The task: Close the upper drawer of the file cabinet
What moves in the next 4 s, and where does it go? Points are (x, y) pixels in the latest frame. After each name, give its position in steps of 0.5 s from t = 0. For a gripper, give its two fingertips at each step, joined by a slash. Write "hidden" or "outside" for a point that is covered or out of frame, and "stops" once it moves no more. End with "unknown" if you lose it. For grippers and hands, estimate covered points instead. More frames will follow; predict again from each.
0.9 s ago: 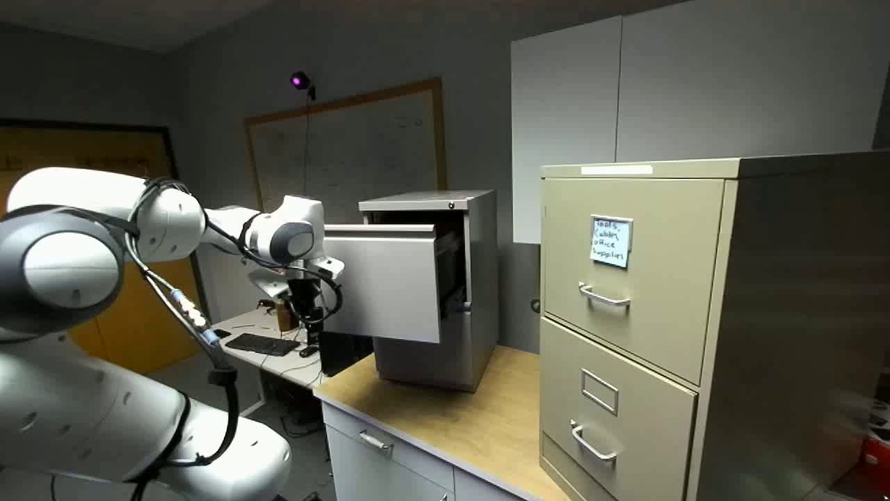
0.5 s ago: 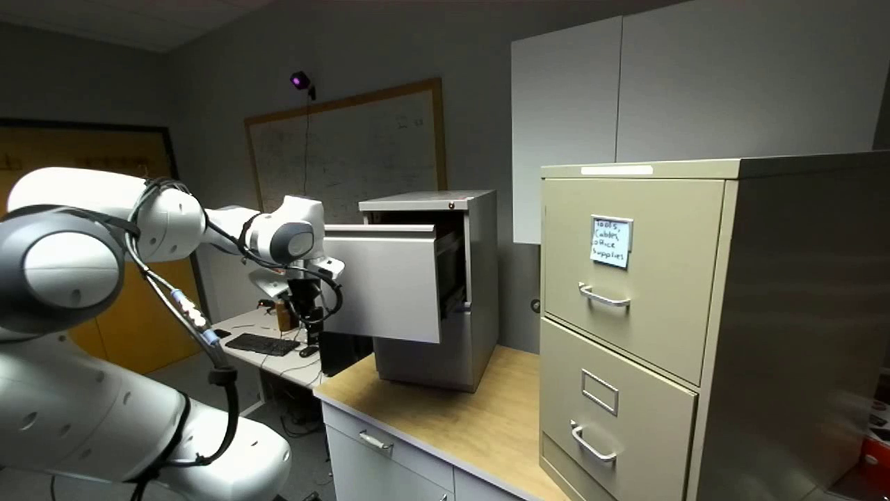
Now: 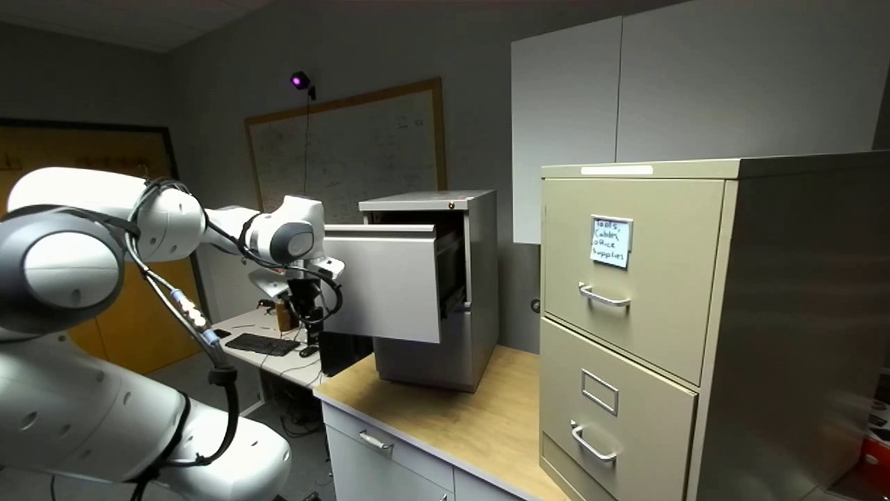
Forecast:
gray metal file drawer: (388, 280) (388, 280) (388, 280) (388, 280) (389, 277) (396, 271) (407, 264) (415, 259) (419, 257)
robot gripper: (317, 331)/(311, 330) (318, 331)/(313, 330) (330, 318)/(324, 318) (350, 291)/(346, 291) (359, 267)/(355, 267) (371, 250)/(367, 250) (392, 235)/(387, 235) (404, 223)/(400, 223) (406, 218)/(402, 218)

